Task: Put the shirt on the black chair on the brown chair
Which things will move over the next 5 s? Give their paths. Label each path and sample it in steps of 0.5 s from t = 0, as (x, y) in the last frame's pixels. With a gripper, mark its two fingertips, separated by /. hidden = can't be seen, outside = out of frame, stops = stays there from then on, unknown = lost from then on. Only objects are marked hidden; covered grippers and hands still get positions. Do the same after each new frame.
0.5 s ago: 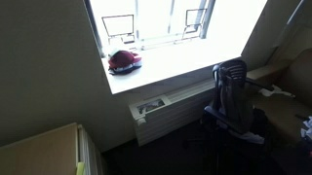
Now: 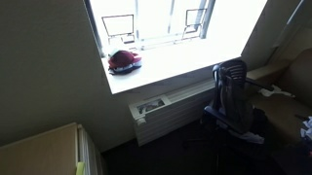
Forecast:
gripper: outside outside outside outside outside/(310, 78) (308, 101)/(290, 101) (307, 103)/(289, 103) (297, 117)/(281, 117) (285, 117)/(270, 113) (279, 124)/(265, 119) (276, 123)/(262, 119)

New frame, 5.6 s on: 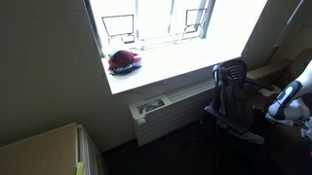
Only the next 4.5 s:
dark navy shirt: (257, 124) (257, 124) (260, 122) (265, 117) (268, 106) (274, 98) (284, 92) (291, 85) (297, 77) (302, 102)
gripper: (274, 124)/(262, 120) (267, 122)/(263, 121) (273, 120)/(272, 120) (288, 108)/(288, 108) (292, 86)/(291, 86) (305, 67)/(304, 67) outside outside outside outside

